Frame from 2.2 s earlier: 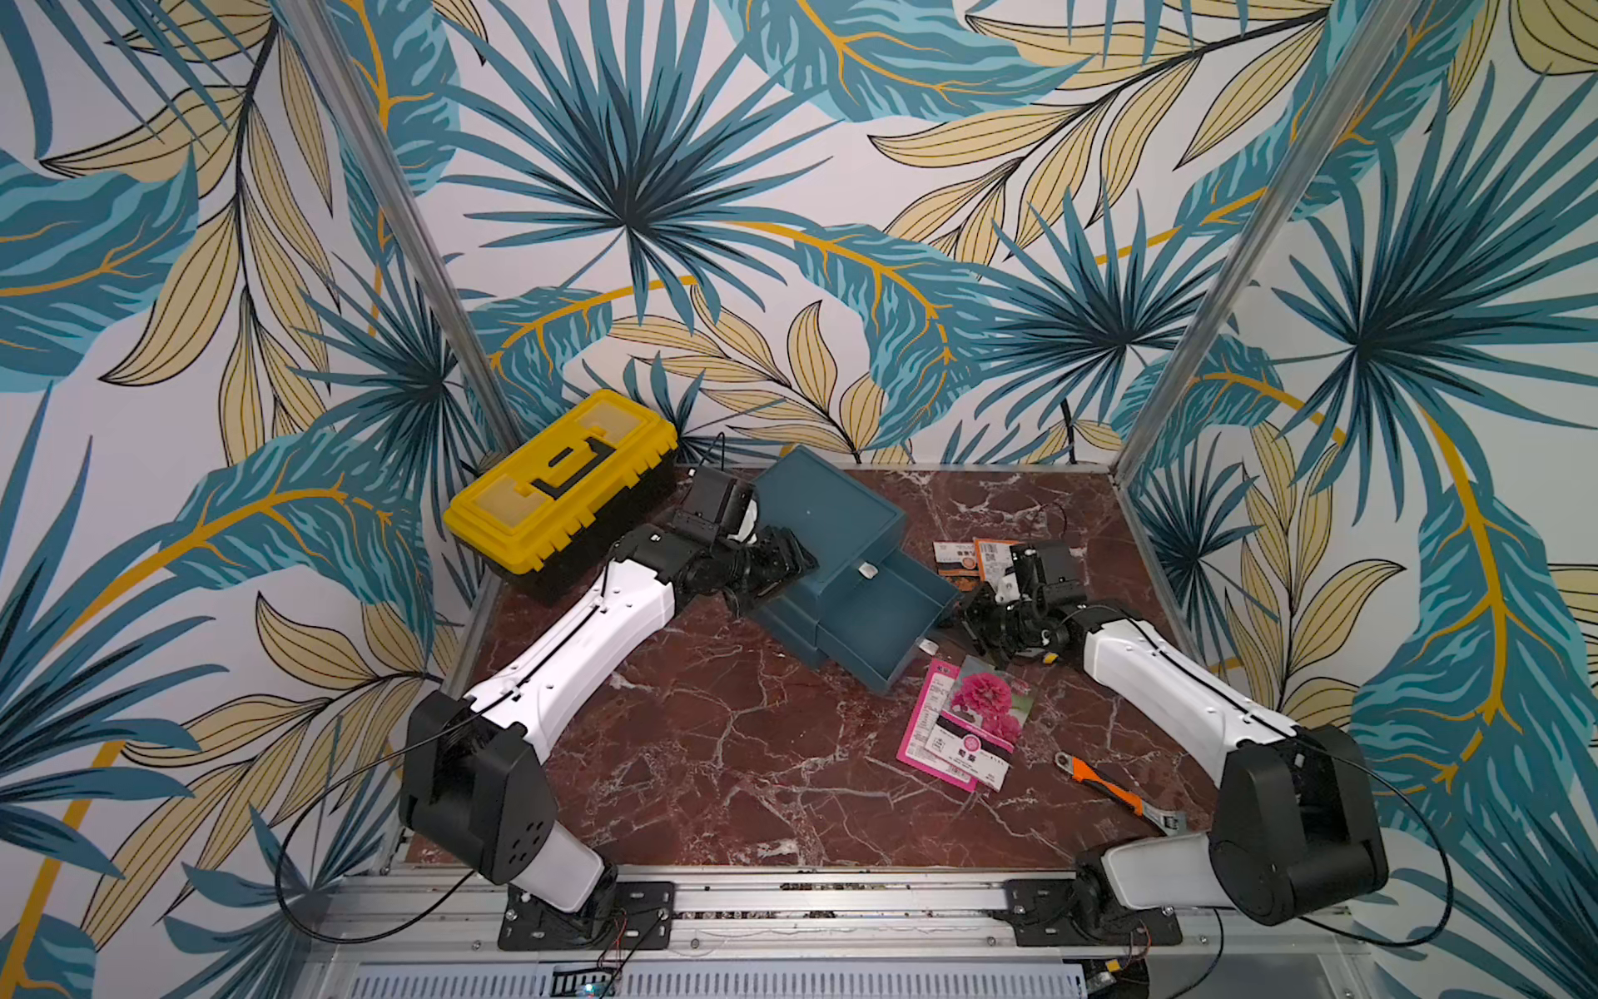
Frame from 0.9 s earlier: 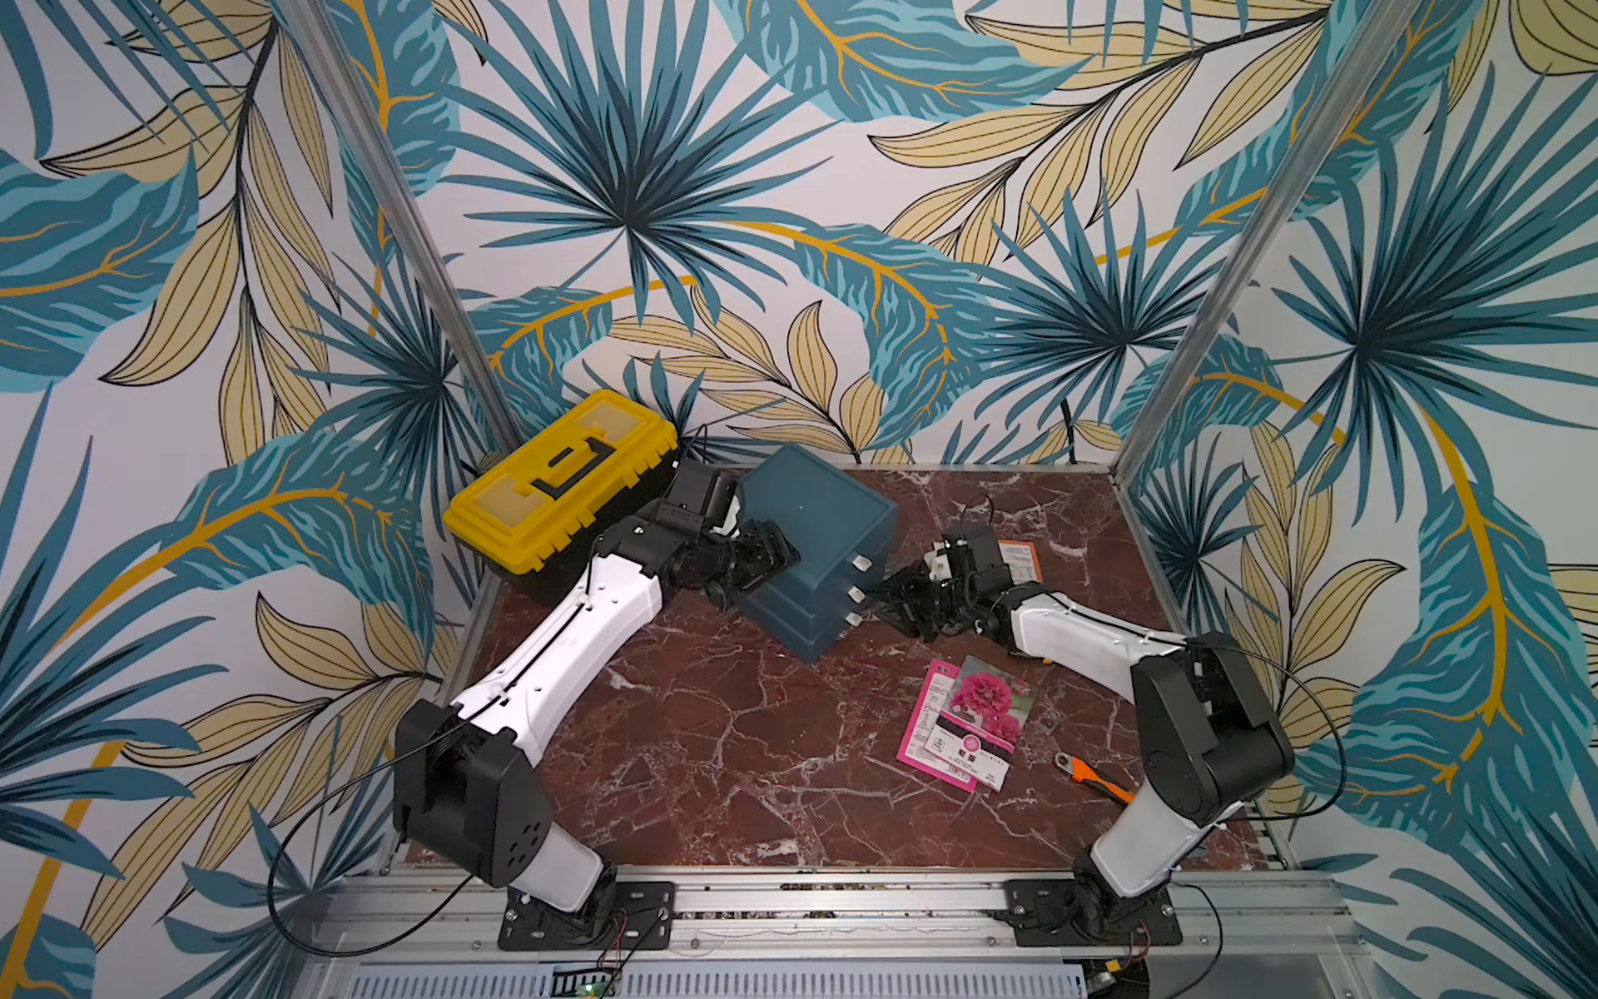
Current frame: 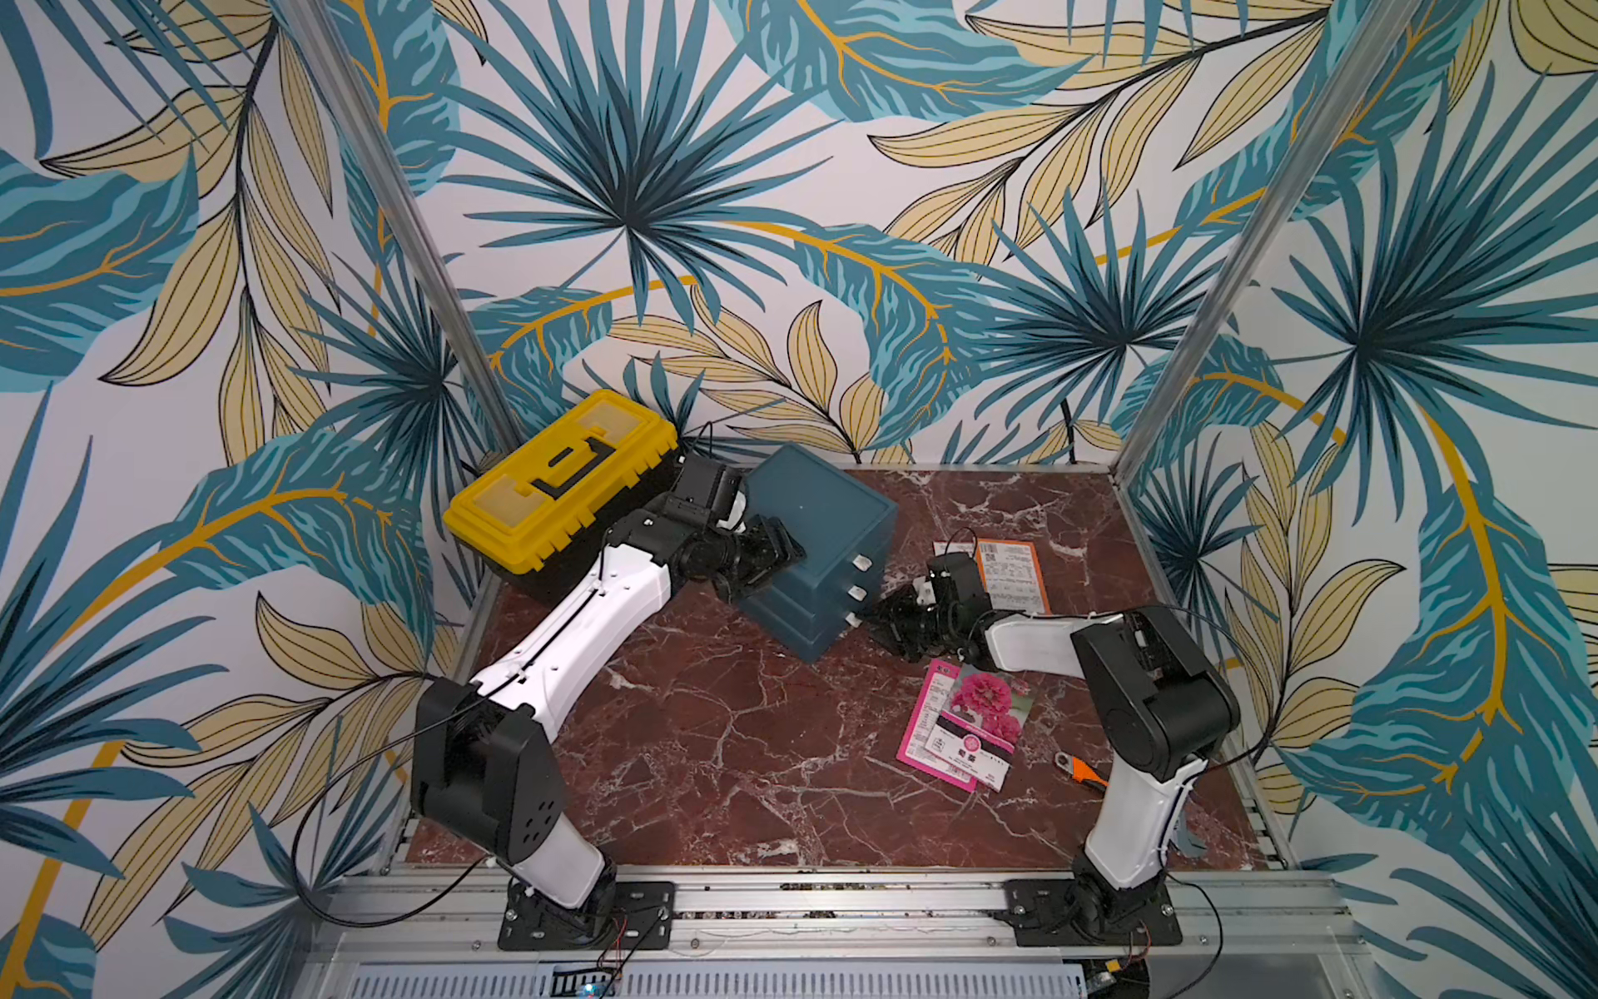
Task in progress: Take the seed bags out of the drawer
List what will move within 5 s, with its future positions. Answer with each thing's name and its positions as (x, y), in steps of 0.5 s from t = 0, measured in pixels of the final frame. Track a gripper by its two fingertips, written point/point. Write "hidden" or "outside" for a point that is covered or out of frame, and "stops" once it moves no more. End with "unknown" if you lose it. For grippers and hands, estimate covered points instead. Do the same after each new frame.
teal drawer: (811, 582) (811, 582) (819, 592) (836, 609) (829, 628) (834, 650) (843, 664) (849, 672) stops
orange seed bag: hidden hidden (816, 604) (831, 615) (826, 633) (832, 653) (841, 667) stops
robot's right gripper: (858, 614)/(865, 629) (858, 618)/(858, 619) (865, 627)/(865, 627) (883, 639)/(883, 640) (873, 665)/(873, 666) (878, 697)/(879, 698) (891, 714)/(892, 715) (897, 721)/(897, 722) (915, 723)/(939, 748) (920, 638)/(957, 650) (876, 651)/(906, 657)

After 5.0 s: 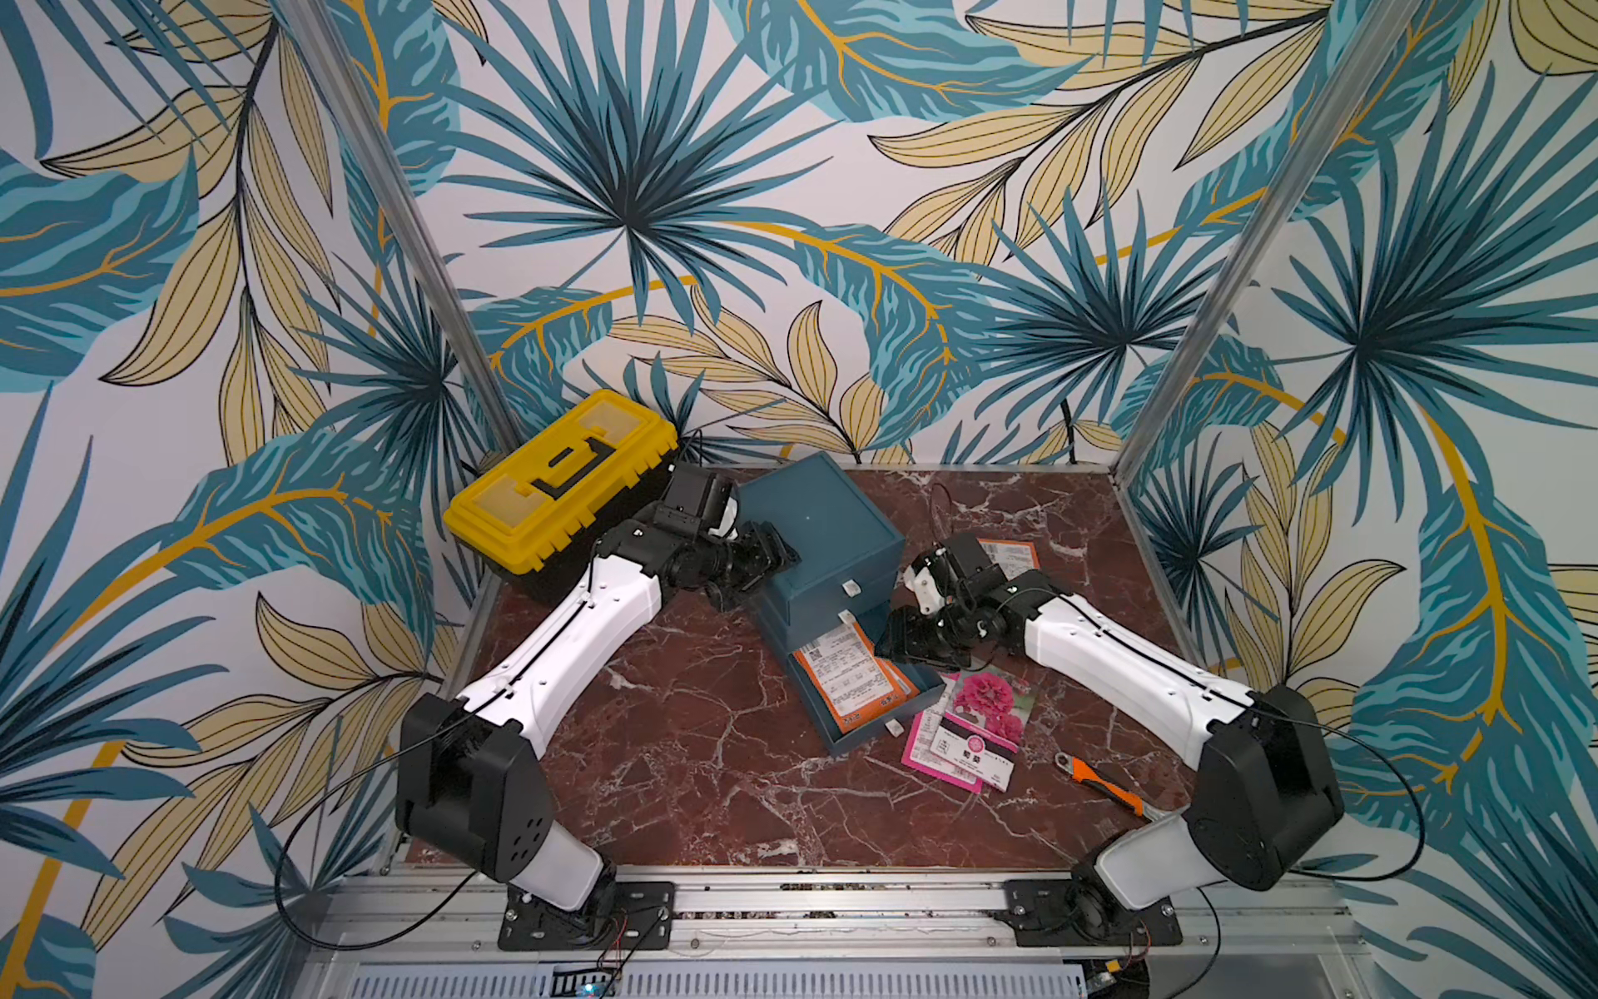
orange seed bag: (851, 672) (851, 672) (853, 668) (856, 665) (856, 664) (856, 664) (855, 661) (848, 660) (836, 661) (832, 654) (829, 648)
robot's right gripper: (876, 651)/(906, 657) (855, 670)/(894, 672) (854, 669)/(897, 668) (851, 667)/(895, 667) (851, 663)/(896, 663) (848, 642)/(895, 644) (846, 656)/(896, 658) (855, 661)/(883, 662) (855, 663)/(856, 663) (846, 671)/(846, 671) (853, 658)/(853, 658)

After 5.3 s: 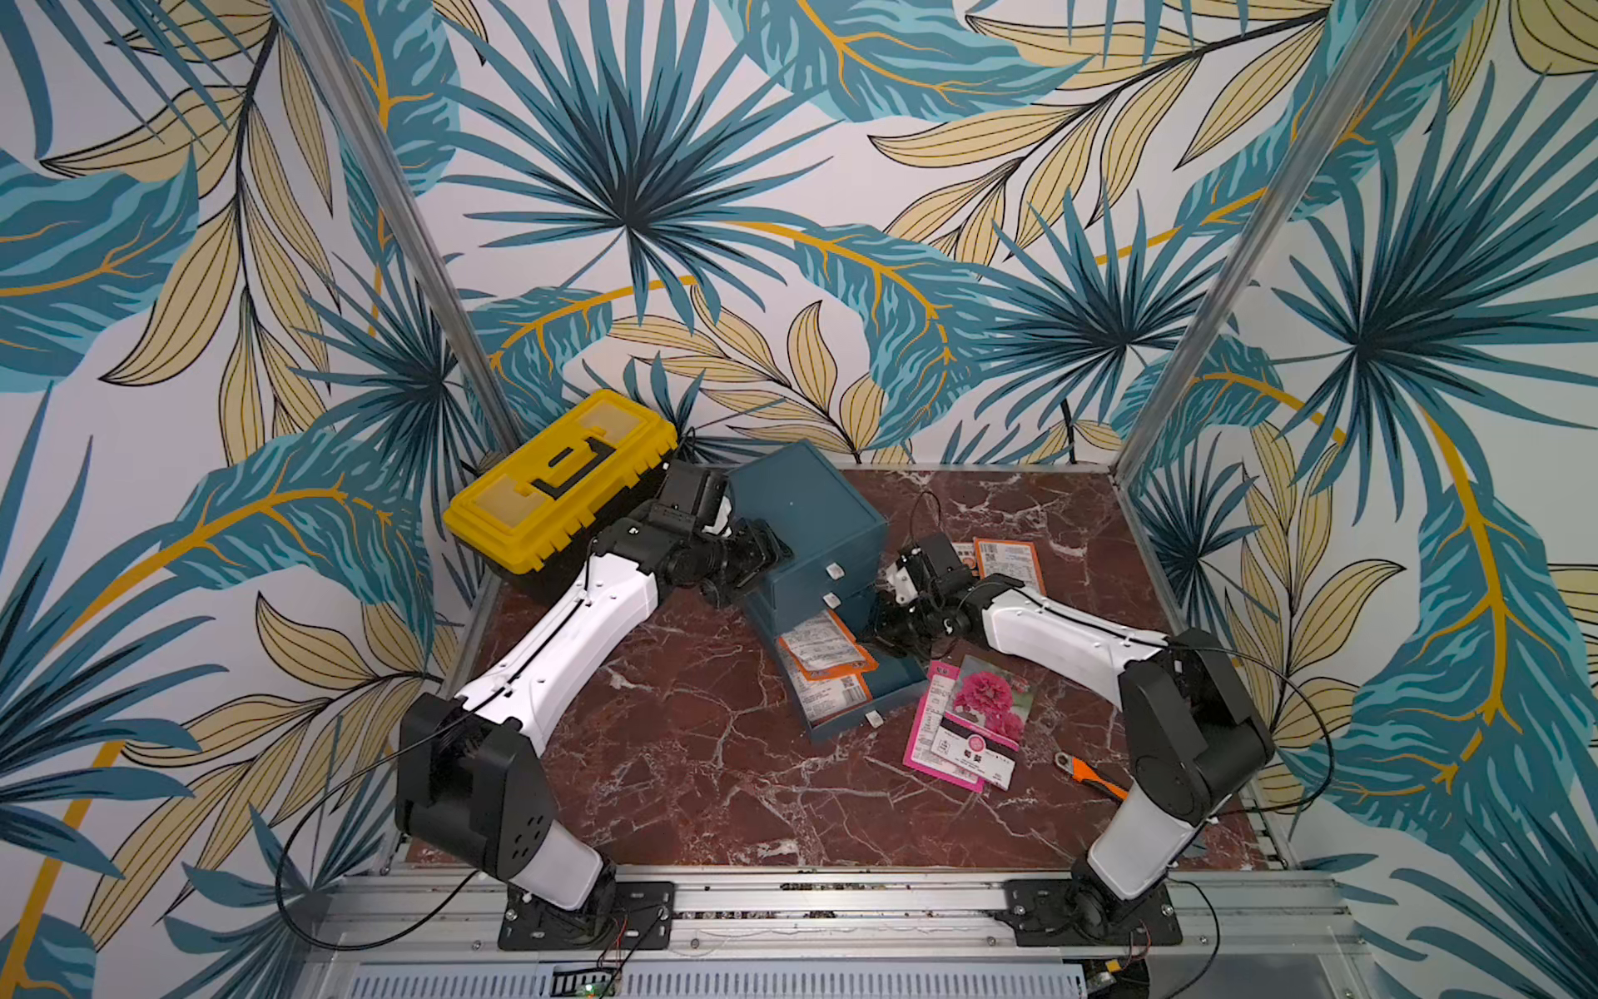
orange seed bag: (826, 644) (854, 655) (923, 666) (1011, 692) (1036, 737) stops
robot's right gripper: (858, 639)/(858, 640) (884, 647)/(884, 647) (963, 645)/(964, 645) (1030, 675)/(1030, 675) (1030, 732)/(1030, 732) (983, 666)/(1005, 681) (891, 640)/(910, 645) (854, 651)/(872, 653) (842, 659)/(866, 661) (829, 657)/(847, 659) (823, 658)/(824, 659)

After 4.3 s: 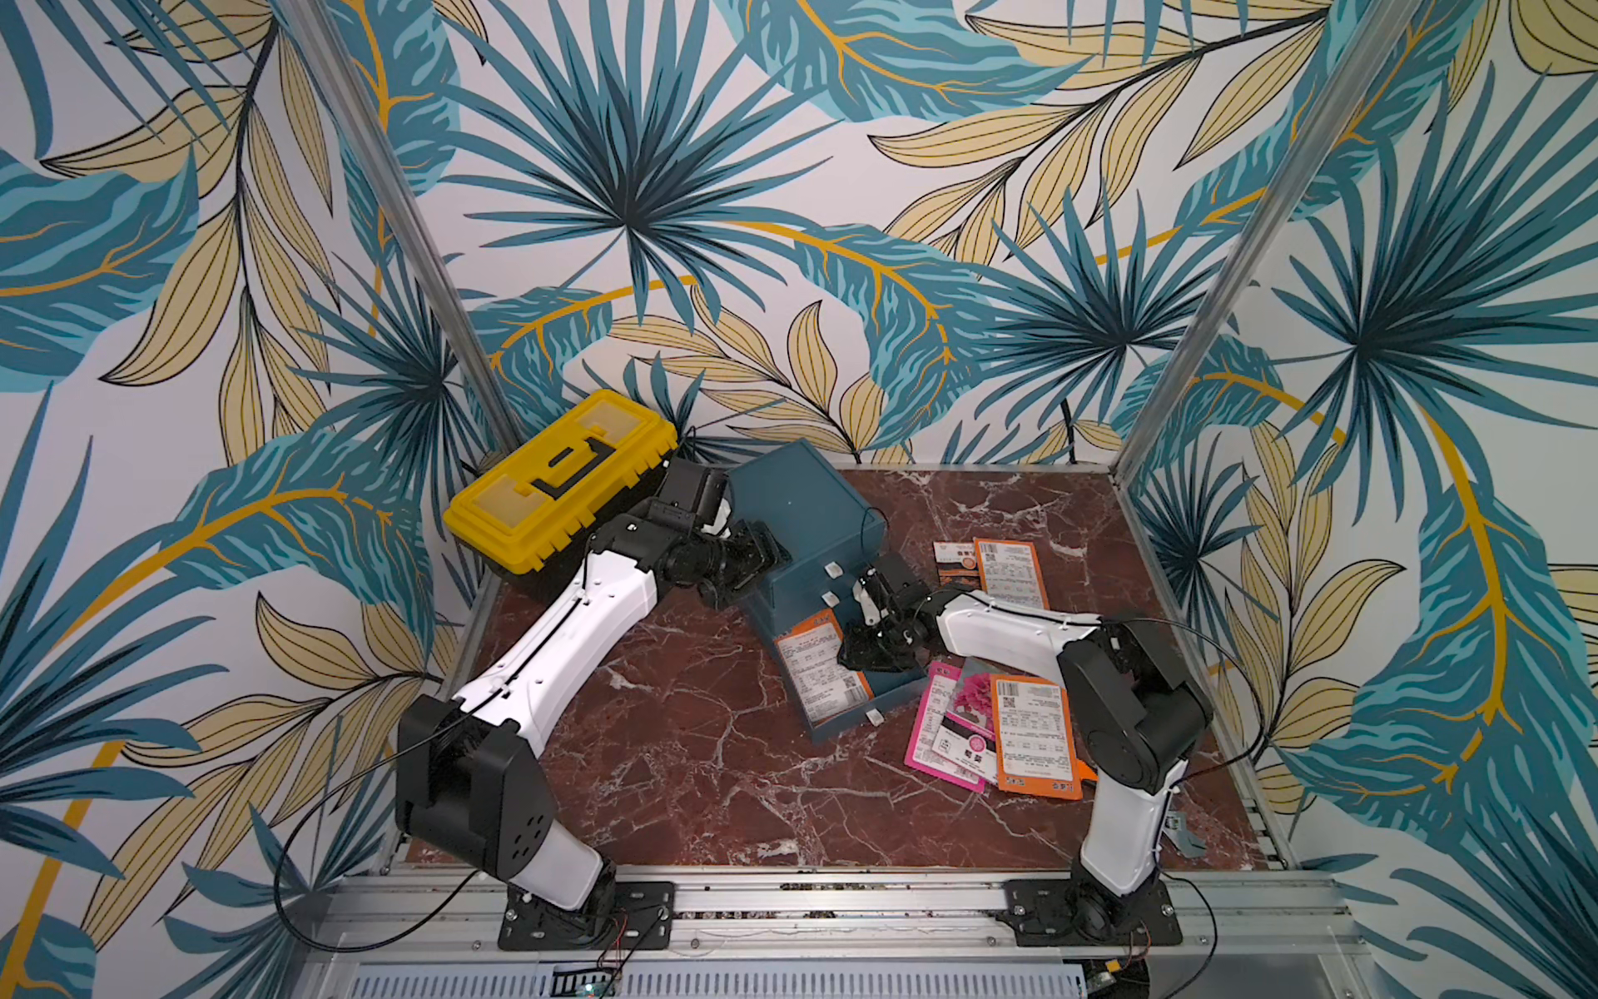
orange seed bag: (824, 667) (811, 662) (816, 659) (831, 649) (854, 649) (887, 661) (984, 702) (1002, 739) stops
robot's right gripper: (839, 659)/(862, 661) (821, 657)/(828, 659) (829, 658)/(831, 658) (846, 641)/(848, 642) (862, 627)/(864, 628) (902, 653)/(903, 653) (1005, 712)/(1007, 712) (1020, 741)/(1035, 748) (1002, 703)/(1024, 715) (919, 699)/(920, 700) (895, 695)/(896, 696)

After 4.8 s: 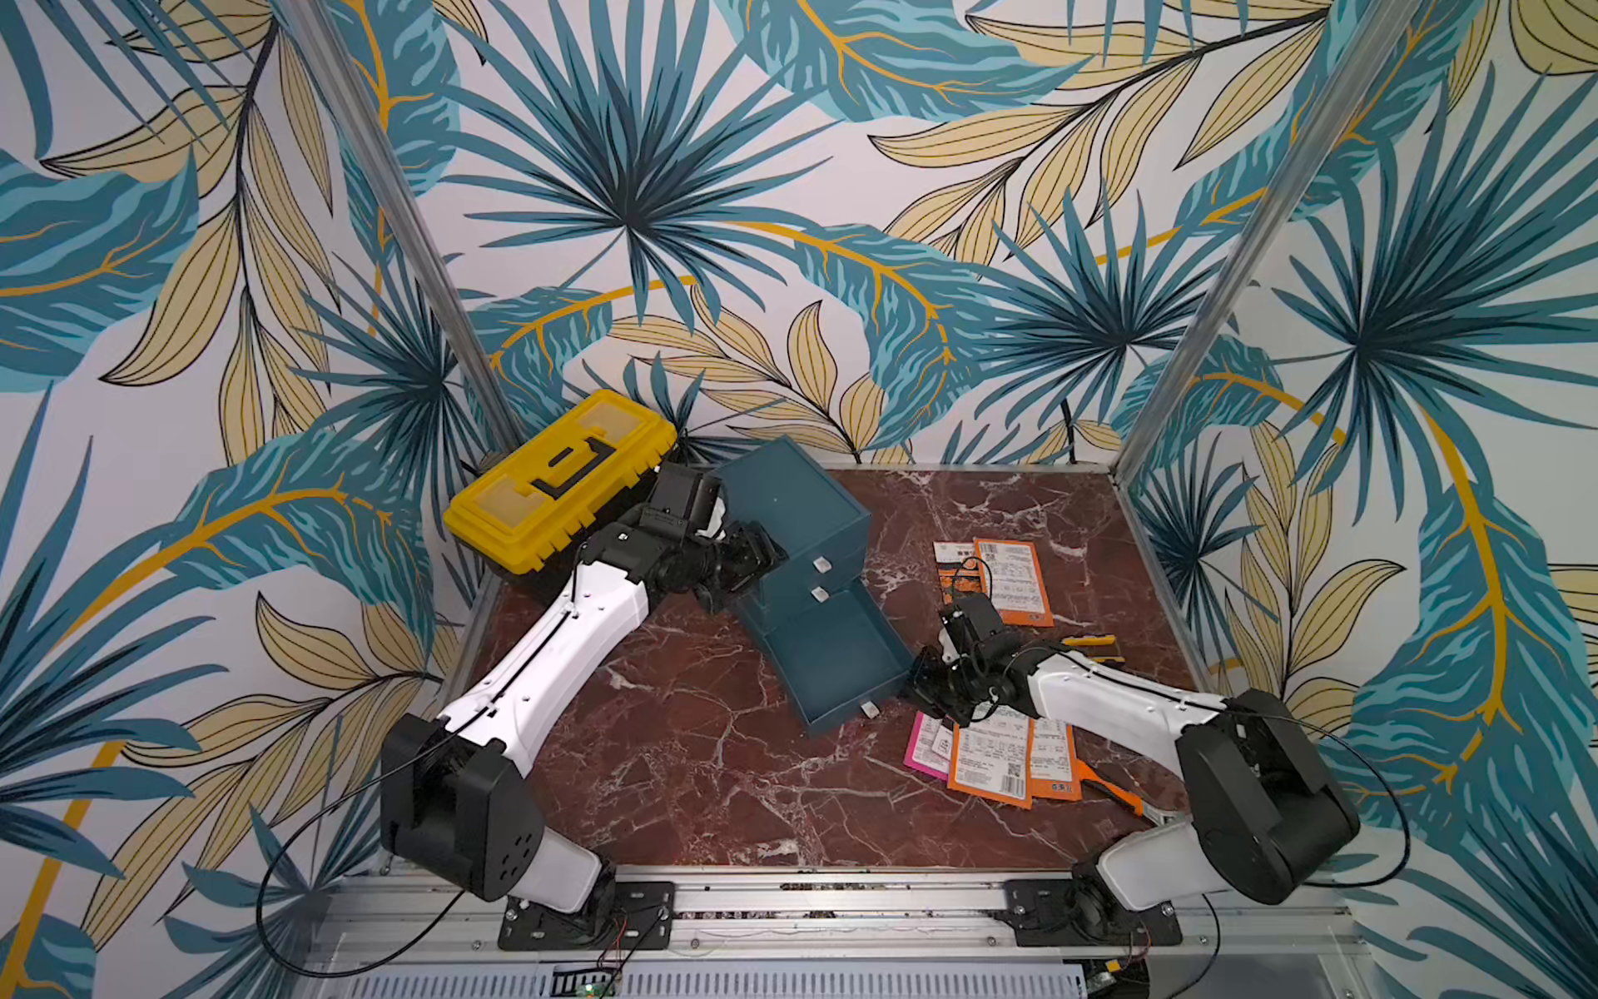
teal drawer: (836, 654) (828, 636) (820, 622) (816, 619) (805, 603) (786, 579) stops
robot's left gripper: (753, 585)/(788, 558) (753, 588)/(787, 561) (753, 589)/(787, 561) (738, 580)/(775, 552) (742, 583)/(778, 557) (739, 585)/(775, 559) (722, 584)/(764, 556) (614, 546)/(682, 514) (593, 614)/(662, 596) (593, 598)/(660, 586) (583, 581)/(647, 567)
robot's right gripper: (901, 696)/(901, 697) (889, 670)/(889, 670) (869, 647)/(870, 647) (869, 647)/(870, 647) (855, 627)/(856, 627) (832, 600)/(832, 601) (852, 594)/(859, 608) (976, 547)/(1042, 566) (1003, 553)/(1076, 561) (1003, 569)/(1071, 581) (1007, 572)/(1073, 584)

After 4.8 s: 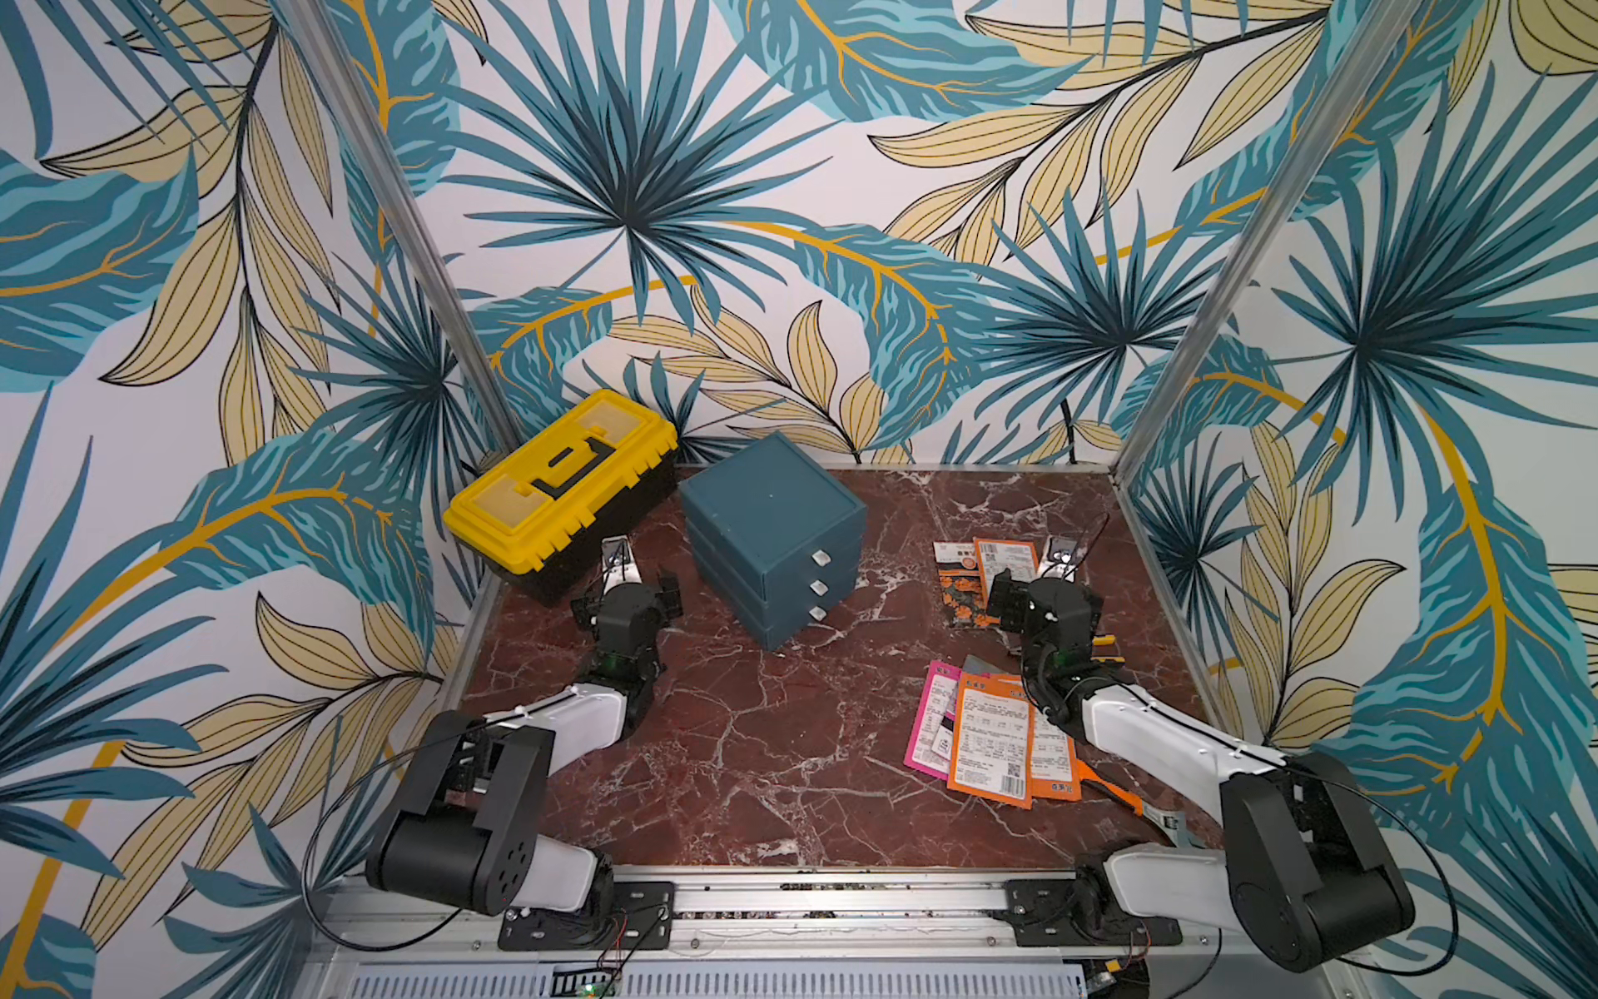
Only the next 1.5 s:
robot's left gripper: (590, 580)/(655, 568) (560, 575)/(629, 555) (566, 607)/(630, 594) (568, 593)/(632, 581)

